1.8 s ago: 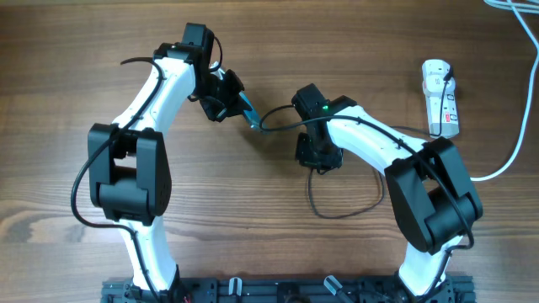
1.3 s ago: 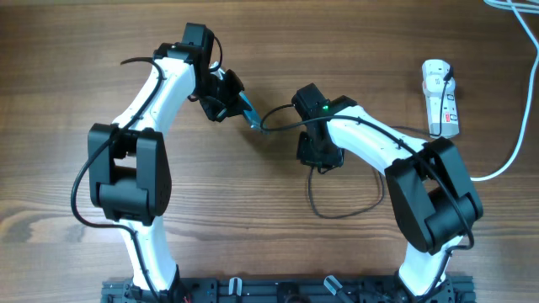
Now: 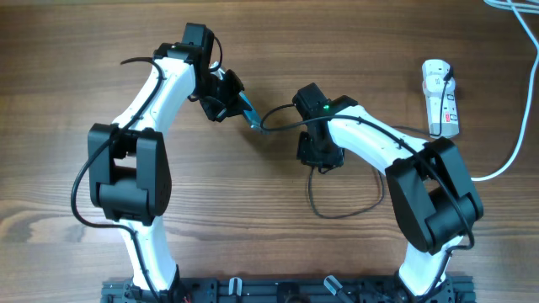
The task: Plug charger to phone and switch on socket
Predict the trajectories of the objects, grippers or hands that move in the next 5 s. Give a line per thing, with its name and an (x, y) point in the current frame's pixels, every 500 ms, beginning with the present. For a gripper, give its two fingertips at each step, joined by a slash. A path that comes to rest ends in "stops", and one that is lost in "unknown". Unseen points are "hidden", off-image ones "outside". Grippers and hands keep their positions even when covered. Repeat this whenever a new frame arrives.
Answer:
blue-screen smartphone: (243, 105) (243, 105) (243, 105) (244, 104) (269, 85) (293, 65) (318, 77) (319, 79) (321, 81) stops
black charger cable: (376, 162) (376, 162) (376, 162) (376, 162) (371, 156) (365, 151) (365, 151) stops
robot's left gripper: (249, 111)/(249, 111) (249, 111)/(249, 111) (249, 111)/(249, 111) (251, 110)/(251, 110) (272, 80)/(272, 80) (294, 60)/(294, 60) (320, 78)/(320, 78) (320, 81)/(321, 81) (323, 83)/(323, 83) stops
robot's right gripper: (312, 164)/(318, 165) (313, 164)/(318, 165) (313, 166)/(319, 167) (316, 167)/(316, 167) (312, 159)/(312, 159) (315, 156)/(316, 156) (315, 160)/(316, 160) (317, 156)/(318, 156) (316, 154)/(317, 154) stops

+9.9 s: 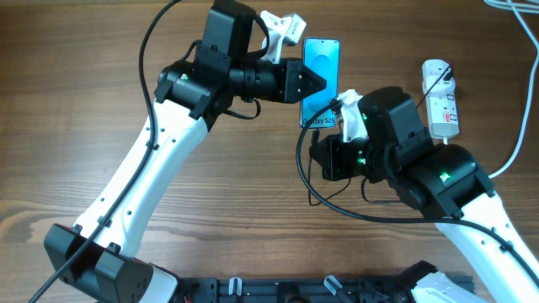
blue-screen smartphone: (320, 82) (319, 82) (318, 82) (317, 82) (315, 79) (313, 77) (312, 79) (309, 84) (294, 99) (286, 124) (286, 134)
black charger cable: (361, 146) (361, 145) (361, 145) (361, 145) (361, 144) (361, 142) (360, 144) (358, 146) (353, 152) (349, 158) (349, 161)
robot's left gripper: (323, 85)/(323, 85) (322, 85)/(322, 85) (320, 84)/(321, 84) (319, 85)/(320, 85) (317, 81)/(317, 81) (316, 81)/(317, 81) (315, 80)/(315, 80) (314, 86)/(314, 86) (289, 100)/(290, 100) (288, 124)/(289, 124) (288, 132)/(288, 132)
robot's right gripper: (312, 151)/(313, 150) (312, 150)/(313, 150) (311, 149)/(312, 149) (311, 147)/(312, 147) (310, 142)/(310, 142) (311, 140)/(312, 140) (310, 138)/(311, 138) (297, 133)/(328, 126) (304, 145)/(347, 142) (312, 152)/(357, 150) (310, 153)/(354, 153)

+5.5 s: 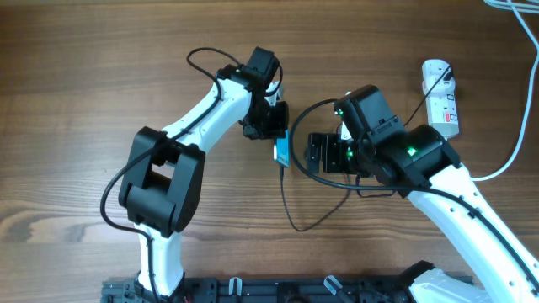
robot's left gripper: (283, 137)/(283, 137) (284, 139)/(284, 139) (282, 141)/(288, 140) (277, 143)/(285, 142) (268, 145)/(283, 143) (263, 145)/(284, 142) (235, 136)/(273, 129) (183, 92)/(233, 86) (162, 100)/(215, 95) stops
robot's right gripper: (306, 154)/(350, 156) (305, 155)/(348, 157) (304, 155)/(347, 157) (305, 158)/(349, 160) (307, 161)/(350, 163) (307, 162)/(351, 164) (308, 163)/(352, 165) (316, 153)/(360, 156) (413, 77)/(460, 95) (492, 76)/(536, 105) (494, 84)/(528, 114)

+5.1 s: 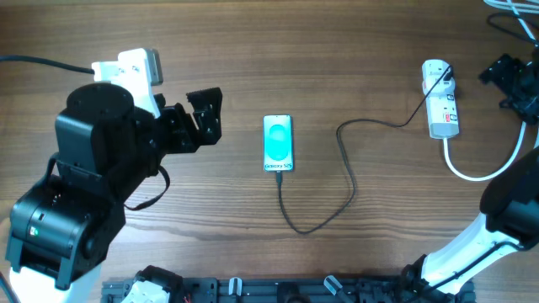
robot's right gripper: (488, 82)/(522, 112) (475, 87)/(507, 114) (464, 96)/(495, 122) (458, 94)/(488, 120) (455, 96)/(483, 122) (453, 96)/(480, 122) (450, 98)/(477, 124) (447, 102)/(475, 130) (471, 85)/(505, 117) (416, 129)/(457, 151) (407, 165)/(448, 183)

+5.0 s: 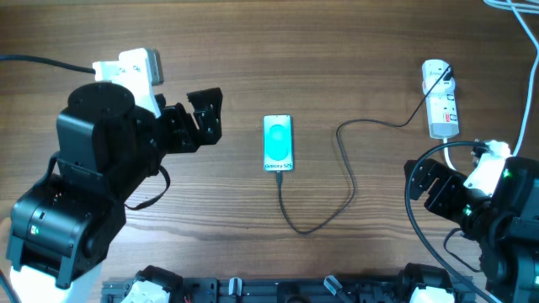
robot's left gripper: (166, 98)/(219, 93) (166, 98)/(219, 93) (166, 98)/(219, 93) (166, 98)/(219, 93) (166, 98)/(219, 93) (166, 98)/(219, 93) (166, 98)/(219, 93) (166, 98)/(219, 93) (166, 98)/(219, 93) (166, 98)/(219, 93) (166, 109)/(218, 104)
robot's right gripper: (407, 165)/(448, 183) (407, 164)/(448, 183) (397, 170)/(445, 169) (375, 173)/(421, 157) (373, 166)/(420, 148) (376, 158)/(423, 146) (382, 157)/(427, 152) stops

